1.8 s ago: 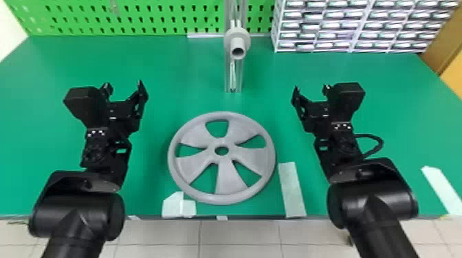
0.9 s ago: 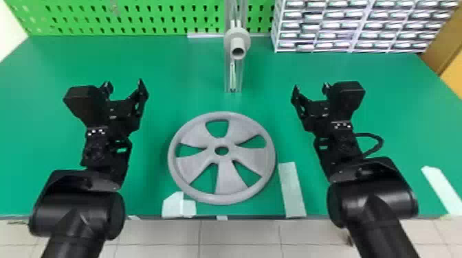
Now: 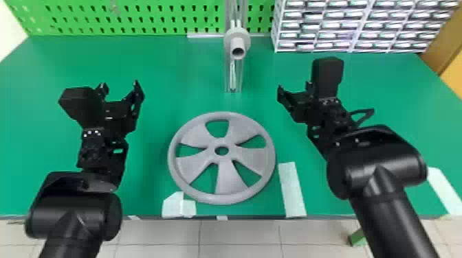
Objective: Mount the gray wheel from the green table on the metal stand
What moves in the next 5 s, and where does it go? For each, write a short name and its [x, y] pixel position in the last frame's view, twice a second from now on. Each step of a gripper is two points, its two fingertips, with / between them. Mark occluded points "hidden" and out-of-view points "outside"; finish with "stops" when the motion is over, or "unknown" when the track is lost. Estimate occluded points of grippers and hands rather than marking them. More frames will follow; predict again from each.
robot's left gripper: [109, 82]/[137, 80] [108, 83]/[137, 81] [111, 82]/[139, 80] [110, 81]/[138, 79] [111, 80]/[139, 78] [112, 79]/[141, 78] [113, 79]/[142, 78] [114, 79]/[143, 78] [115, 77]/[144, 77] stops
robot's right gripper: [279, 86]/[302, 82] [268, 83]/[291, 77] [263, 84]/[284, 76] [255, 98]/[275, 90] [254, 108]/[272, 99] [261, 116]/[279, 108] [267, 118]/[286, 110] [269, 119]/[287, 111] [266, 122]/[284, 113] [262, 124]/[280, 114] [260, 129]/[277, 119]

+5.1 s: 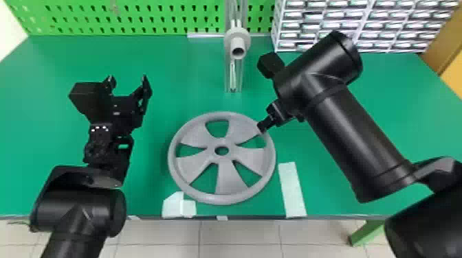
robot's right gripper: [260, 130]/[277, 121] [258, 134]/[274, 125] [255, 137]/[272, 128] [257, 140]/[273, 131] [260, 142]/[276, 134] [261, 143]/[277, 134] [263, 141]/[280, 134] [264, 141]/[278, 134] [265, 141]/[276, 135] [267, 139]/[273, 136] [266, 139]/[272, 137]

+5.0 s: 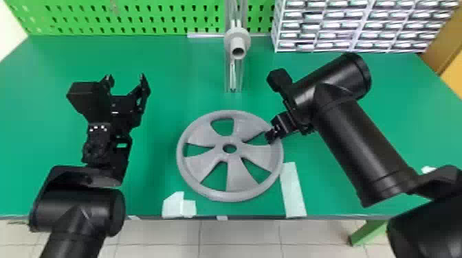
gray five-spoke wheel: [230, 154] [229, 155] [228, 155] [226, 146] [223, 134] [221, 125] [222, 121] [224, 115] [225, 105] [225, 96] [224, 88]
robot's left gripper: [114, 74]/[143, 74] [113, 74]/[142, 73] [113, 74]/[142, 73] [113, 74]/[142, 74] [109, 75]/[138, 74] [102, 74]/[132, 71] [110, 89]/[141, 85] [115, 94]/[146, 89] [117, 98]/[147, 93] [122, 100]/[152, 95] [135, 105]/[164, 100]
robot's right gripper: [266, 139]/[272, 137] [264, 140]/[267, 139] [262, 138]/[265, 137] [260, 123]/[264, 121] [254, 110]/[257, 108] [262, 104]/[266, 103] [265, 103]/[268, 102] [269, 97]/[273, 96] [272, 88]/[277, 87] [275, 79]/[280, 78] [277, 74]/[282, 73]

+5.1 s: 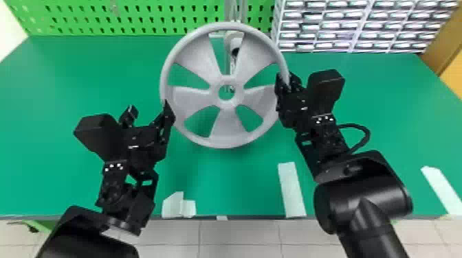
gray five-spoke wheel: [224, 86] [224, 77] [225, 70] [225, 67] [223, 65] [222, 63] [225, 61] [229, 60] [233, 57] [237, 55] [241, 56]
robot's left gripper: [139, 105]/[168, 101] [154, 107]/[182, 104] [168, 111]/[193, 107] [174, 104]/[198, 100] [169, 97]/[192, 92] [173, 92]/[191, 88] [181, 85]/[185, 84] [183, 77]/[184, 77] [184, 70]/[185, 70] [186, 66]/[187, 66] [187, 66]/[189, 66]
robot's right gripper: [278, 73]/[282, 72] [279, 66]/[284, 66] [284, 62]/[289, 61] [284, 61]/[289, 61] [282, 61]/[287, 61] [281, 61]/[286, 61] [284, 62]/[289, 62] [286, 63]/[292, 63] [290, 60]/[295, 60] [296, 61]/[301, 61] [298, 65]/[303, 65]

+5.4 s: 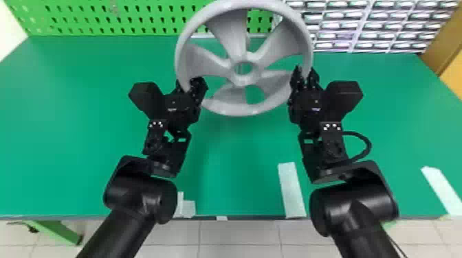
gray five-spoke wheel: [244, 57] [248, 56] [248, 55] [247, 55] [246, 54] [244, 53] [240, 52] stops
robot's right gripper: [302, 65]/[307, 65] [306, 62]/[312, 62] [307, 60]/[312, 60] [304, 59]/[309, 59] [304, 57]/[309, 57] [302, 55]/[307, 54] [295, 54]/[300, 53] [296, 53]/[302, 53] [300, 49]/[305, 49] stops

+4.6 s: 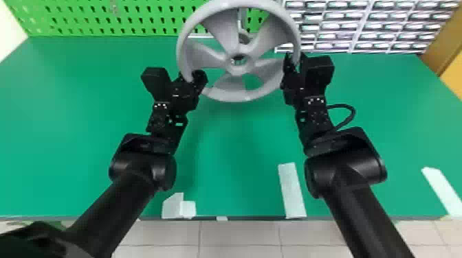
robot's left gripper: [186, 61]/[188, 61] [187, 61]/[189, 61] [186, 60]/[188, 60] [188, 58]/[190, 58] [189, 59]/[191, 59] [191, 62]/[192, 62] [187, 60]/[189, 60] [189, 61]/[191, 61] [193, 57]/[195, 57] stops

